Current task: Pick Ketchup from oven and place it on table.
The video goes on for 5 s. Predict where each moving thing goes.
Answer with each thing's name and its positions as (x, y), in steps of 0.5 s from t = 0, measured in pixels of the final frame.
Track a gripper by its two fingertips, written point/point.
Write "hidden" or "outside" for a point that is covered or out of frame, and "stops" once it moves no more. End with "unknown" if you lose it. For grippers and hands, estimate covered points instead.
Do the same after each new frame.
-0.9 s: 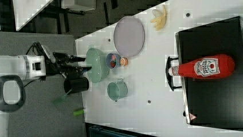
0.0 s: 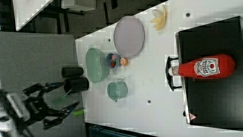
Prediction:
red plush ketchup bottle: (205, 67) (205, 67) (205, 67) (205, 67) (207, 67) (210, 66) (181, 64) (149, 62) (116, 59) (107, 65) (109, 70)
robot gripper: (66, 84)/(79, 102) (116, 77)/(126, 100) (157, 68)/(164, 94) (191, 63)/(195, 91) (202, 59)/(204, 85) (207, 55)/(208, 79) (178, 54)/(181, 75) (145, 53)/(150, 71) (111, 53)/(118, 67) (102, 59)/(109, 70) (104, 64)/(111, 74)

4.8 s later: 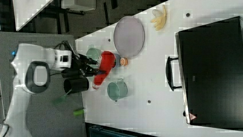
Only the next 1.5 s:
red plush ketchup bottle: (104, 68) (118, 72) (133, 76) (147, 79)
robot gripper: (99, 63)/(106, 72) (112, 65)/(118, 76) (125, 68)/(130, 79) (137, 70)/(143, 83)

